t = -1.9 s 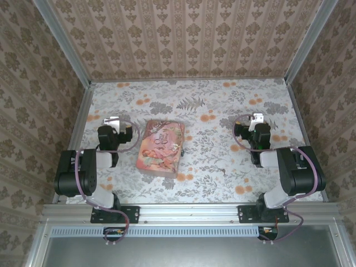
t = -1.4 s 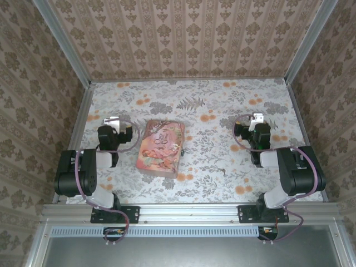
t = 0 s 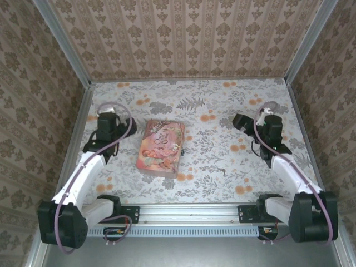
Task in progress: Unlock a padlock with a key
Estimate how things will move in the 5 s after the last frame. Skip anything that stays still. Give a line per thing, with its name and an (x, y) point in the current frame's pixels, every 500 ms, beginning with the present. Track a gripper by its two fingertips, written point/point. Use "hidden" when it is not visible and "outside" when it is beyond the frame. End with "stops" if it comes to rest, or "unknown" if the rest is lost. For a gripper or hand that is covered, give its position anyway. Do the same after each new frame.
pink storybook box: (161, 148) (163, 147) (166, 146) (169, 144) (176, 139) (181, 135) (182, 135) (182, 135) (183, 132) (184, 128) (185, 126)
small blue padlock: (182, 152) (183, 153) (184, 153) (184, 153) (182, 154) (181, 155) (182, 155) (182, 155) (183, 151) (185, 147) (185, 145)
robot's left gripper: (110, 127)/(130, 119) (133, 160)/(150, 150) (146, 169)/(164, 159) (142, 157)/(157, 146) (152, 137)/(168, 128) (158, 127)/(174, 120) (150, 129)/(165, 120) (155, 141)/(172, 134) (158, 143)/(174, 137) (161, 134)/(177, 128) (143, 136)/(157, 127)
robot's right gripper: (235, 114)/(251, 120) (192, 107)/(204, 109) (171, 113)/(182, 115) (175, 124)/(183, 125) (187, 124)/(199, 128) (193, 132)/(205, 138) (198, 127)/(211, 133) (199, 133)/(210, 138) (199, 133)/(206, 137) (202, 123)/(211, 130) (219, 133)/(230, 140)

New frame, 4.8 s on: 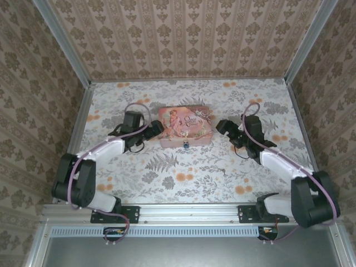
small metal key: (224, 171) (224, 171) (224, 171) hidden hidden hidden hidden hidden hidden hidden (194, 155)
robot's left gripper: (147, 134)/(161, 125) (152, 150)/(167, 142) (160, 155)/(175, 148) (162, 154)/(177, 147) (162, 153)/(177, 147) (162, 154)/(177, 147) (162, 153)/(176, 145) (162, 151)/(176, 143) (162, 151)/(176, 143) (165, 149)/(178, 142) (175, 145)/(184, 138)
robot's right gripper: (217, 124)/(227, 132) (218, 152)/(229, 158) (212, 160)/(222, 163) (203, 168)/(212, 171) (209, 170)/(219, 170) (208, 176)/(217, 173) (208, 177)/(216, 174) (209, 178)/(215, 176) (212, 175)/(213, 175) (206, 164)/(207, 164) (195, 156)/(196, 156)

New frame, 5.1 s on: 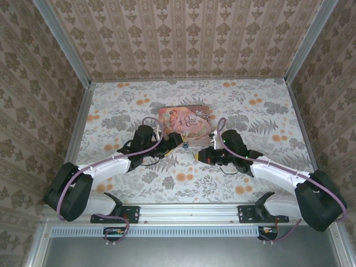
small metal key: (194, 155) (192, 152) (190, 151) (191, 150) (193, 150) (194, 150) (193, 146) (190, 141) (187, 138) stops
robot's left gripper: (175, 146)/(185, 137) (169, 140)/(181, 130) (169, 144)/(179, 132) (177, 145)/(187, 132) (178, 144)/(188, 132) (187, 145)/(194, 134) (186, 144)/(192, 135) (184, 135)/(185, 127) (185, 133)/(186, 125) (185, 131)/(185, 127) (186, 131)/(186, 128)
robot's right gripper: (194, 155)/(195, 155) (191, 154)/(191, 154) (190, 149)/(190, 149) (193, 149)/(193, 149) (197, 149)/(197, 149) (197, 151)/(197, 151) (195, 144)/(195, 144) (195, 137)/(195, 138) (188, 137)/(188, 137) stops

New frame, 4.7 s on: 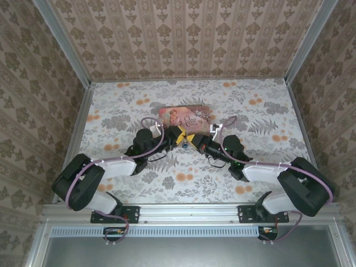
small metal key: (185, 137) (185, 136) (185, 136) (185, 136) (183, 137) (182, 138) (182, 138) (179, 139) (174, 140) (174, 140) (179, 138)
robot's left gripper: (185, 130)/(185, 127) (185, 130)/(185, 129) (185, 130)/(185, 130) (184, 132)/(184, 129) (182, 135)/(184, 129) (182, 132)/(182, 129) (182, 130)/(182, 130) (179, 130)/(179, 130) (174, 132)/(174, 132) (173, 131)/(173, 131) (180, 133)/(180, 133)
robot's right gripper: (188, 136)/(188, 136) (187, 136)/(187, 136) (187, 136)/(187, 136) (187, 135)/(187, 136) (185, 137)/(185, 137) (184, 139)/(184, 139) (183, 139)/(184, 139) (190, 132)/(192, 138) (193, 134)/(198, 139) (188, 136)/(193, 141) (186, 134)/(190, 138)

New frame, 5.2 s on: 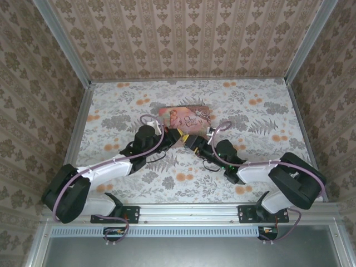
small metal key: (182, 137) (182, 137) (182, 137) (182, 137) (182, 137) (182, 136) (182, 136) (181, 136) (181, 136) (185, 139) (195, 137)
robot's left gripper: (182, 130)/(182, 130) (182, 128)/(182, 128) (182, 130)/(182, 130) (182, 129)/(182, 129) (182, 129)/(182, 129) (182, 129)/(182, 129) (182, 129)/(182, 129) (182, 129)/(182, 129) (182, 129)/(182, 129) (167, 135)/(172, 126) (155, 144)/(171, 138)
robot's right gripper: (183, 136)/(187, 139) (182, 135)/(185, 138) (184, 134)/(186, 136) (183, 132)/(184, 134) (182, 133)/(183, 134) (182, 134)/(183, 136) (182, 134)/(182, 136) (182, 136)/(182, 136) (183, 136)/(183, 136) (188, 138)/(188, 138) (199, 135)/(199, 135)

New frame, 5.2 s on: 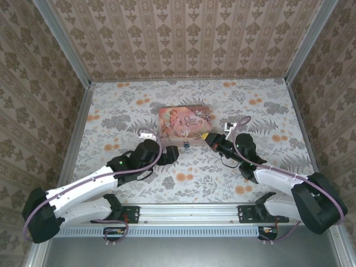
small blue padlock: (186, 145) (185, 145) (186, 145) (186, 145) (186, 145) (187, 145) (188, 142) (189, 141) stops
small metal key: (199, 136) (202, 135) (202, 135) (202, 128) (200, 126) (198, 128) (198, 129) stops
robot's left gripper: (157, 149)/(175, 146) (155, 153)/(175, 152) (165, 149)/(184, 153) (170, 148)/(189, 152) (177, 148)/(193, 150) (182, 146)/(198, 150) (185, 143)/(200, 148) (190, 142)/(204, 147) (192, 140)/(205, 143) (190, 139)/(204, 141) (191, 138)/(203, 139)
robot's right gripper: (203, 134)/(203, 134) (205, 133)/(205, 133) (205, 133)/(205, 133) (204, 124)/(204, 125) (201, 125)/(202, 125) (200, 126)/(200, 126) (200, 127)/(200, 127) (200, 128)/(200, 128) stops

